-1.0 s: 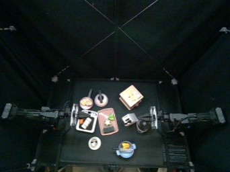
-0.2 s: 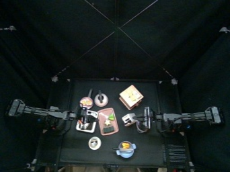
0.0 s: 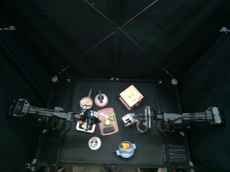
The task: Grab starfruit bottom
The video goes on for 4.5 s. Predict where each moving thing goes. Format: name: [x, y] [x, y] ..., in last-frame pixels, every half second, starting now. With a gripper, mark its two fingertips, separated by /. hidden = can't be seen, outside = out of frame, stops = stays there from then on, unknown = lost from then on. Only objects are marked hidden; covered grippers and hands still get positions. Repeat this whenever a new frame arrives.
robot's left gripper: [100, 120]/[99, 124] [104, 120]/[103, 129] [107, 117]/[106, 125] [108, 116]/[107, 124] [109, 117]/[108, 125] stops

